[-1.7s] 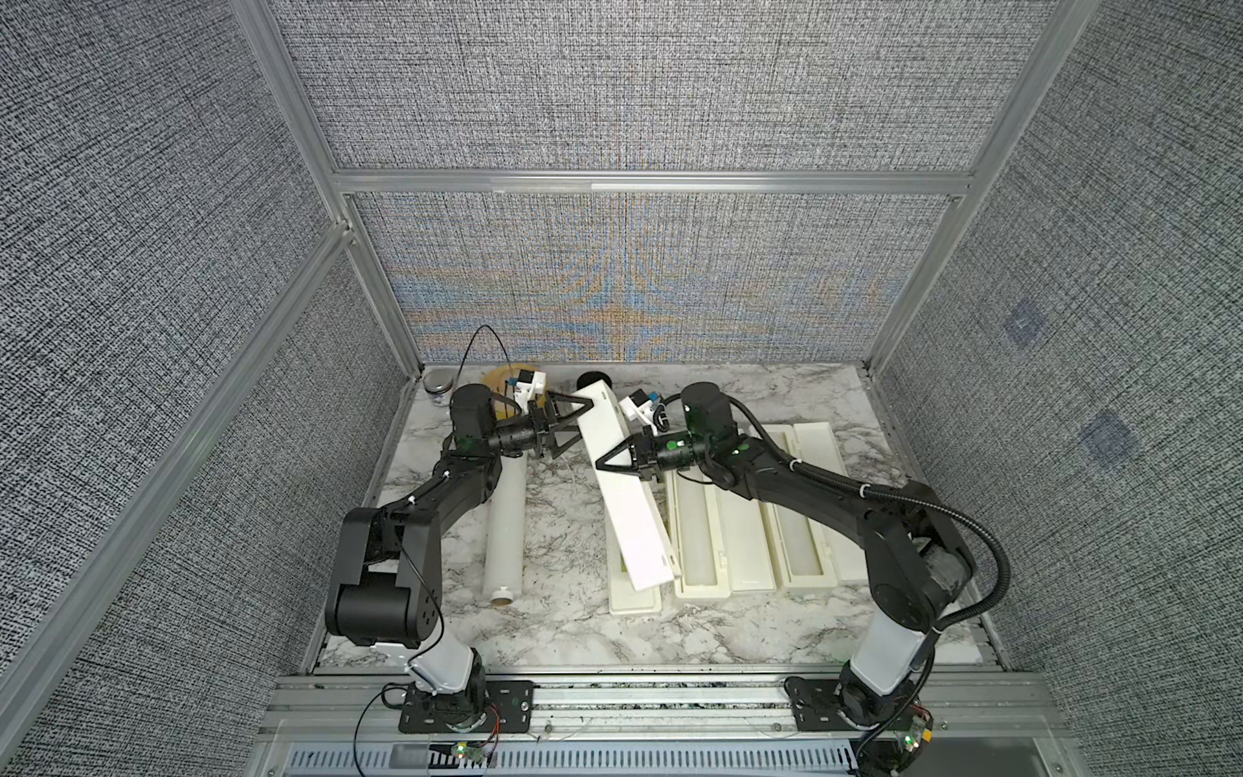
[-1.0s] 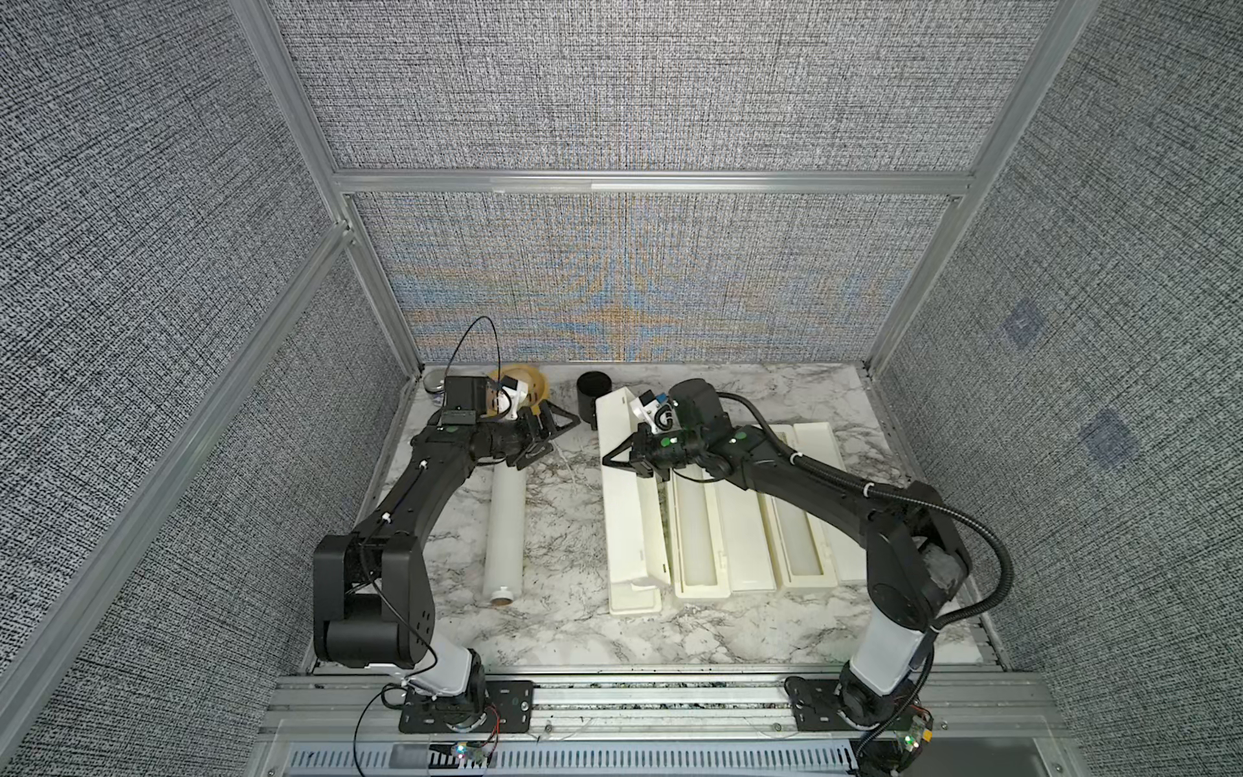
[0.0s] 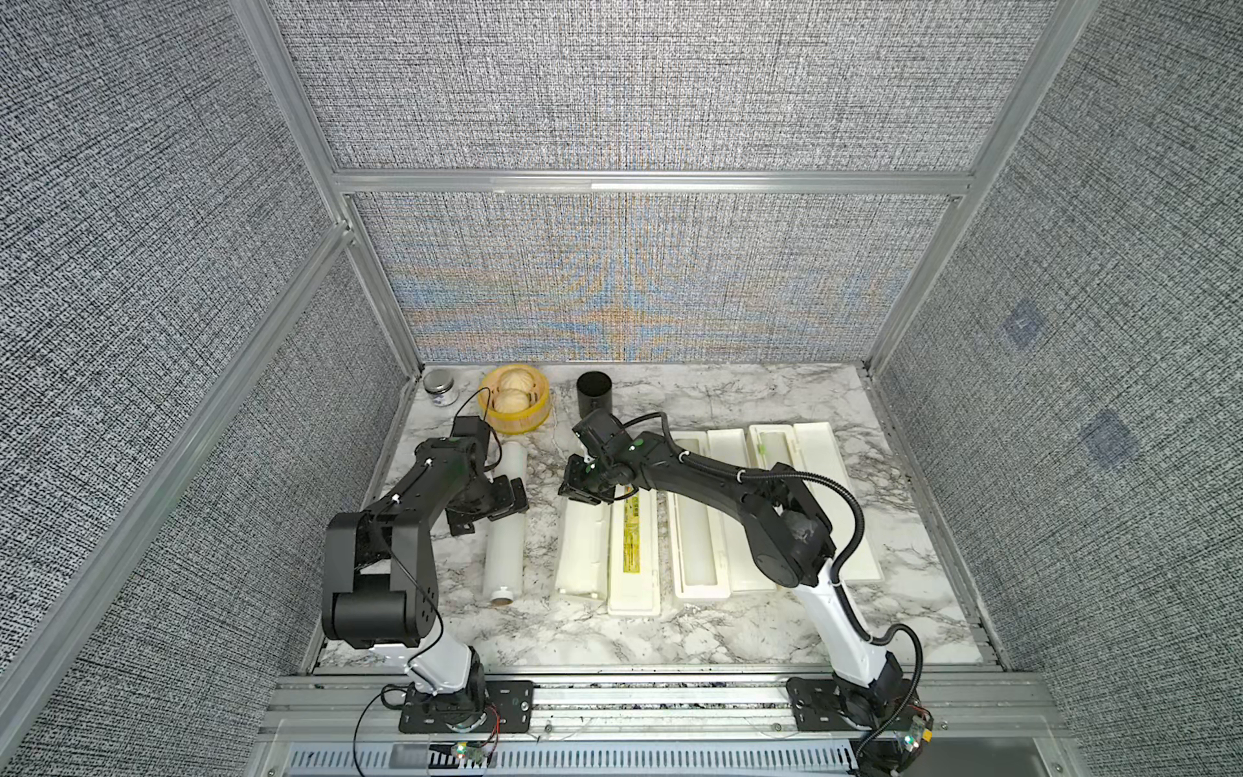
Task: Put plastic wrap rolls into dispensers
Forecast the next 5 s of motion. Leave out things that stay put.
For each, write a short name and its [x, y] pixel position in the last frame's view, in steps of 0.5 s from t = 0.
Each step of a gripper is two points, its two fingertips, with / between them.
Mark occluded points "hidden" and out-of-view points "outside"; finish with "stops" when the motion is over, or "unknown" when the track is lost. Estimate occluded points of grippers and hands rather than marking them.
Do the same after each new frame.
plastic wrap roll: [507, 521] [505, 521] [504, 522] [503, 525] [500, 527] [509, 514] [551, 498] [567, 505] [572, 516] [574, 522] [575, 526]
robot's left gripper: [476, 530]/[523, 512] [484, 531]/[524, 517] [495, 522]/[526, 514] [488, 530]/[522, 523] [490, 524]/[522, 521] [489, 502]/[522, 499] [540, 477]/[573, 471] [567, 484]/[599, 482] [562, 503]/[594, 504] [562, 514]/[594, 513] [562, 518]/[596, 517]
robot's right gripper: [559, 491]/[569, 495] [572, 471]/[590, 477] [591, 477]/[607, 484] [597, 479]/[612, 488] [597, 477]/[612, 487] [601, 472]/[616, 481] [608, 474]/[623, 483] [617, 486]/[631, 495] stops

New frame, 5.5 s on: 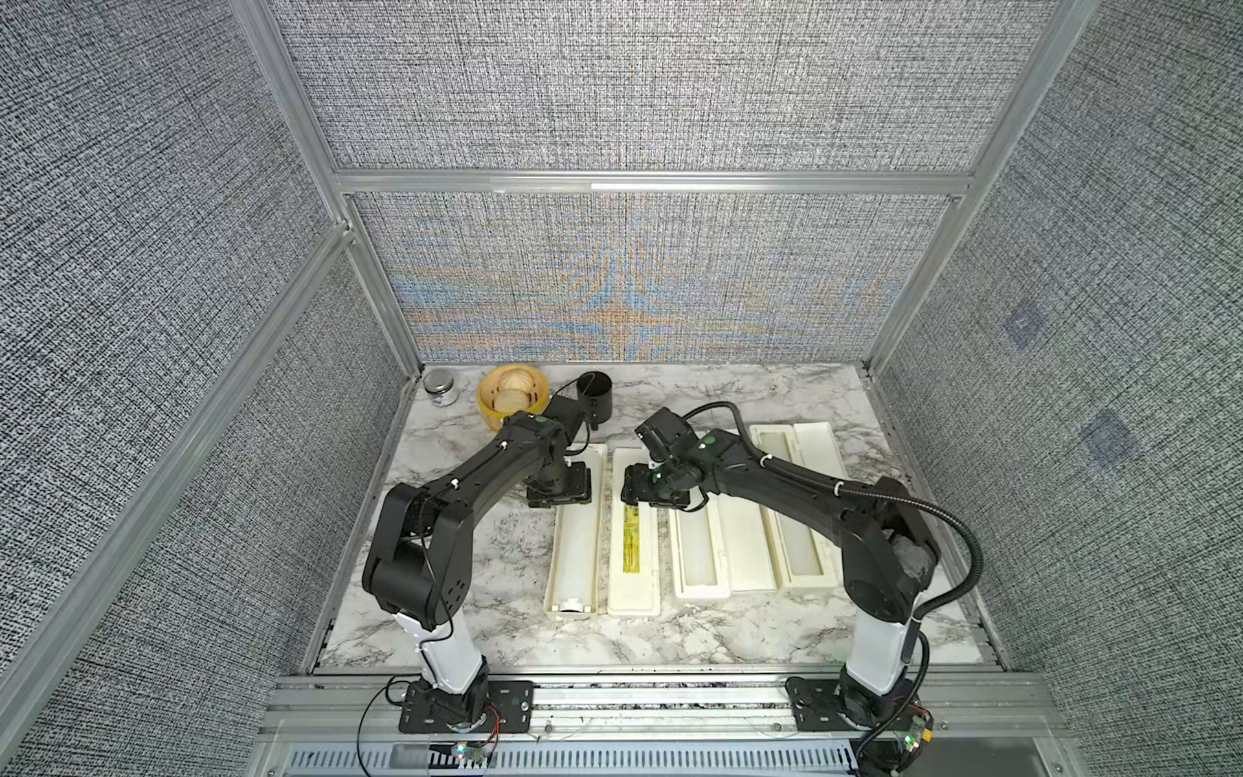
robot's left gripper: [551, 505]/[585, 502] [555, 496]/[581, 493] [538, 499]/[560, 497] [535, 508]/[559, 506] [536, 497]/[563, 494] [542, 509]/[560, 507] [538, 513]/[548, 511] [526, 523]/[538, 521] [517, 517]/[537, 513] stops
robot's right gripper: [623, 496]/[654, 500] [617, 508]/[651, 508] [618, 510]/[652, 510] [617, 511]/[650, 511] [613, 511]/[647, 511] [615, 510]/[649, 509] [616, 512]/[656, 507] [599, 523]/[637, 512] [601, 519]/[645, 501] [594, 535]/[638, 521] [598, 539]/[640, 526]

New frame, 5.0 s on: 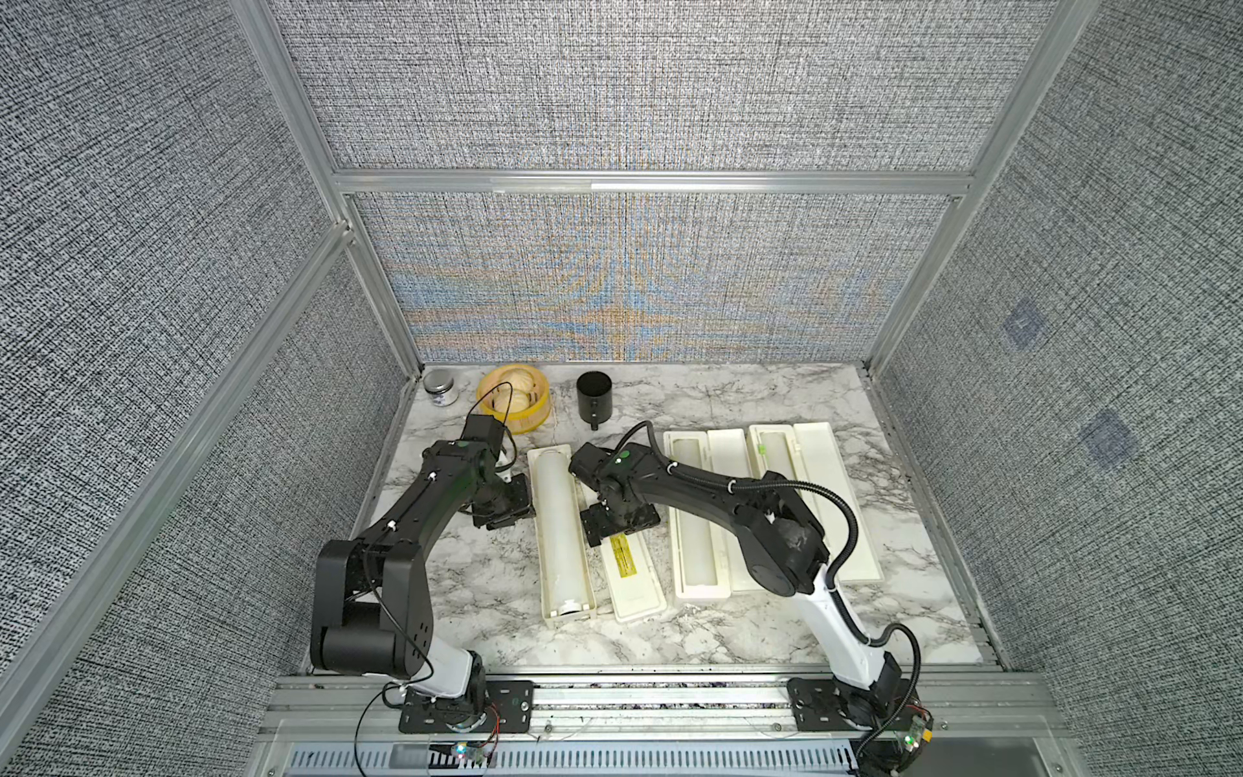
white dispenser lid with yellow label: [620, 536] [600, 528] [580, 521] [573, 519] [571, 520] [564, 524] stops
robot's left gripper: [515, 522]/[534, 514] [515, 509]/[532, 498] [515, 502]/[541, 482] [528, 510]/[551, 487] [534, 513]/[553, 491] [535, 513]/[553, 493] [535, 517]/[554, 495] [534, 551]/[554, 526] [539, 571]/[557, 540] [542, 576]/[558, 543] [542, 581]/[560, 547]
robot's right gripper: [598, 539]/[640, 526] [585, 503]/[627, 494] [553, 513]/[595, 511] [546, 519]/[588, 518] [543, 524]/[589, 524] [540, 527]/[587, 527] [554, 553]/[597, 553] [551, 562]/[589, 564] stops

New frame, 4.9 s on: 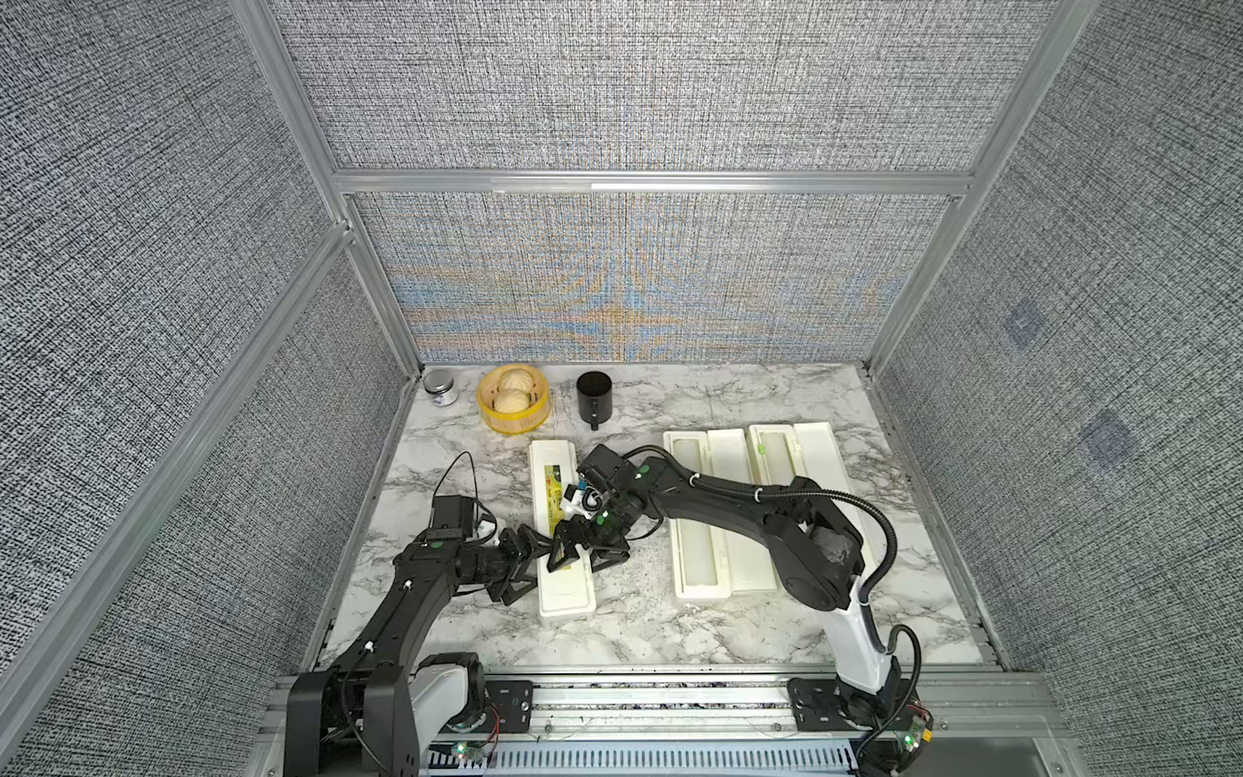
robot's left gripper: [541, 581]/[559, 547] [541, 576]/[559, 544] [542, 574]/[560, 545] [544, 582]/[561, 551] [550, 586]/[564, 554] [546, 569]/[564, 539] [537, 528]/[557, 501] [536, 494]/[553, 470] [542, 494]/[555, 471] [542, 479]/[554, 459] [543, 474]/[556, 453]
robot's right gripper: [548, 569]/[584, 572] [547, 573]/[585, 573] [554, 578]/[591, 577] [564, 586]/[591, 585] [562, 584]/[589, 583] [565, 565]/[595, 566] [572, 521]/[600, 528] [560, 489]/[585, 498] [554, 486]/[578, 496] [554, 495]/[578, 504] [557, 478]/[580, 488]

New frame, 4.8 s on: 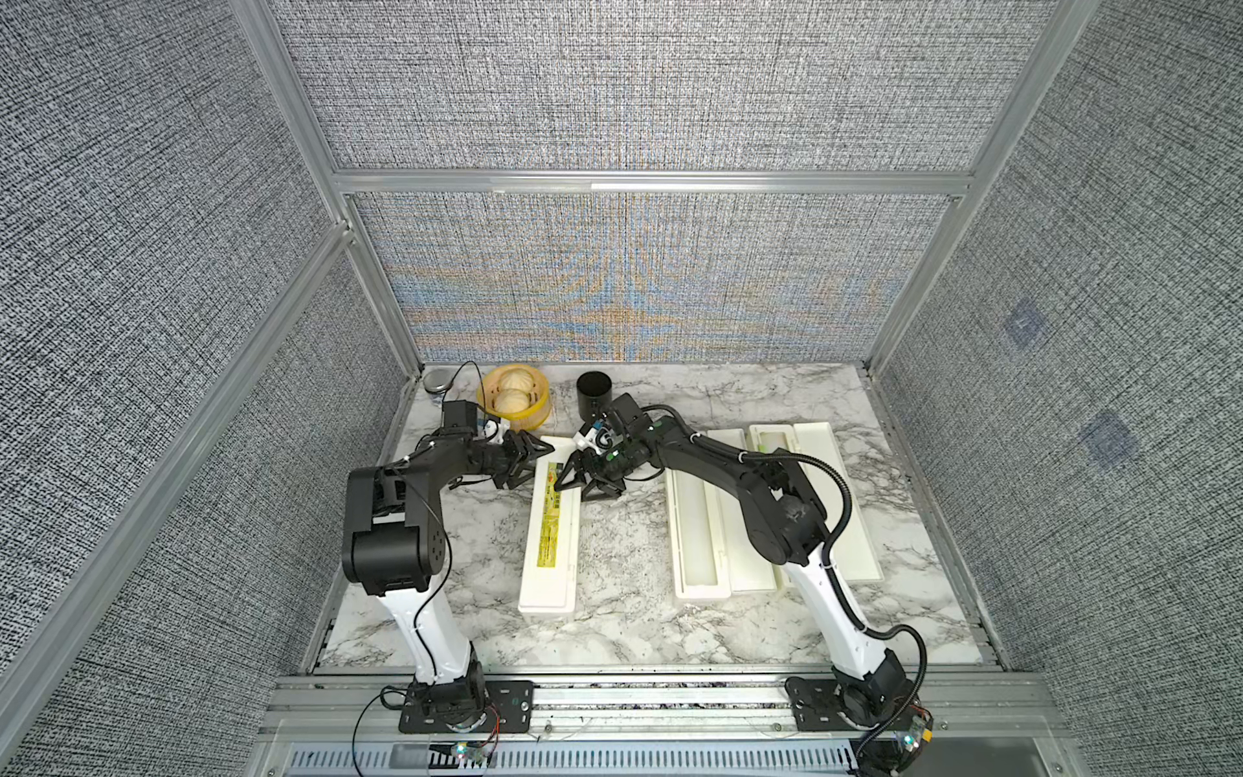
white dispenser base tray: [554, 521] [550, 517] [542, 517] [555, 522] [581, 527] [587, 528] stops
white dispenser lid with yellow label: [554, 519] [550, 515] [541, 515] [554, 520] [581, 525] [587, 526] stops
robot's left gripper: [540, 476]/[554, 455] [548, 474]/[560, 454] [553, 471]/[567, 453] [551, 491]/[565, 472] [556, 519]/[569, 497] [563, 525]/[575, 501] [554, 501]/[569, 481] [567, 516]/[576, 500] [542, 508]/[556, 489] stops
robot's right gripper: [556, 489]/[579, 499] [557, 469]/[579, 481] [560, 477]/[583, 490] [572, 471]/[594, 482] [577, 469]/[600, 478] [581, 468]/[606, 475] [589, 511]/[621, 508] [590, 521]/[624, 516] [577, 521]/[621, 511] stops

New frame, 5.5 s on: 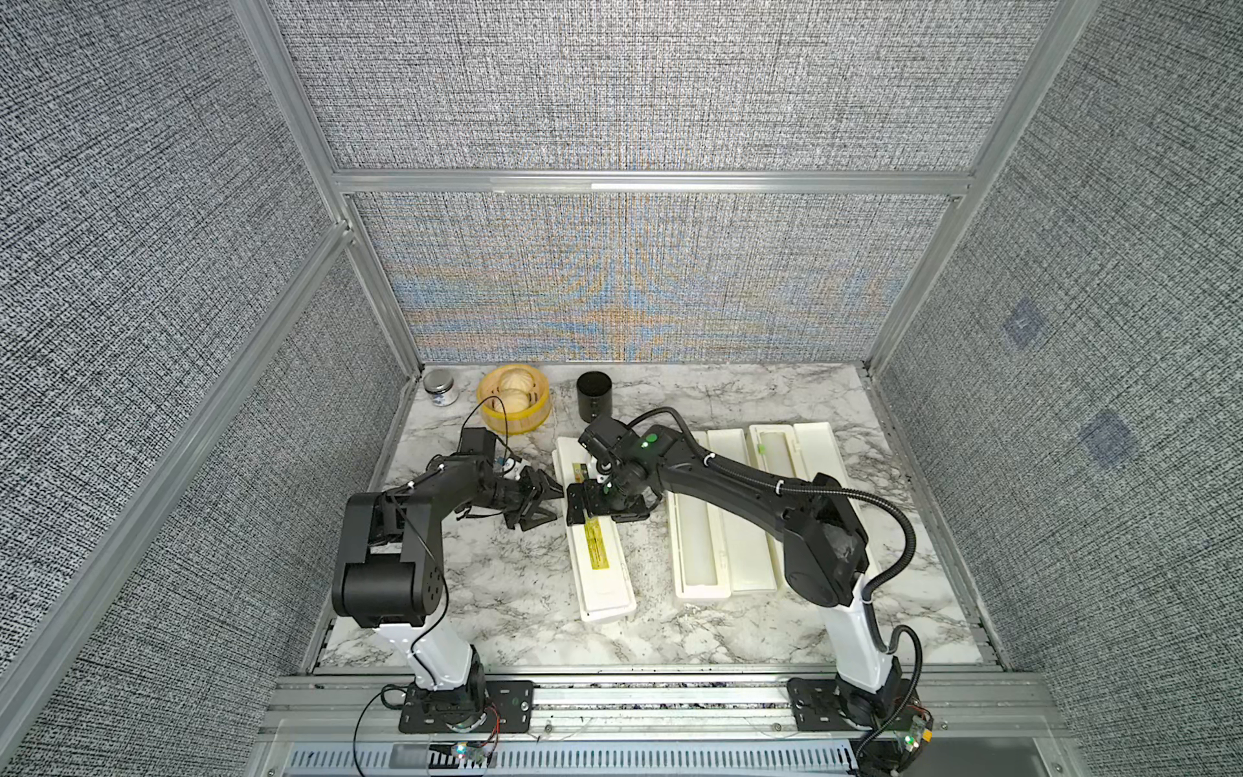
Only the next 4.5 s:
white dispenser lid with yellow label: [594, 523] [602, 516] [626, 513] [634, 516] [626, 522] [618, 528] stops
robot's left gripper: [558, 516]/[571, 495] [561, 510]/[574, 489] [561, 517]/[574, 497] [557, 515]/[571, 496] [550, 507]/[565, 488] [504, 476]/[534, 455] [467, 471]/[506, 464] [455, 444]/[497, 441] [459, 466]/[500, 462] [464, 466]/[511, 464]
robot's right gripper: [569, 522]/[613, 519] [573, 527]/[619, 516] [619, 507]/[662, 509] [619, 516]/[657, 515] [608, 544]/[645, 540] [677, 491]/[722, 489] [754, 453]/[801, 448] [784, 468]/[832, 468] [787, 471]/[835, 471] [780, 463]/[826, 461]

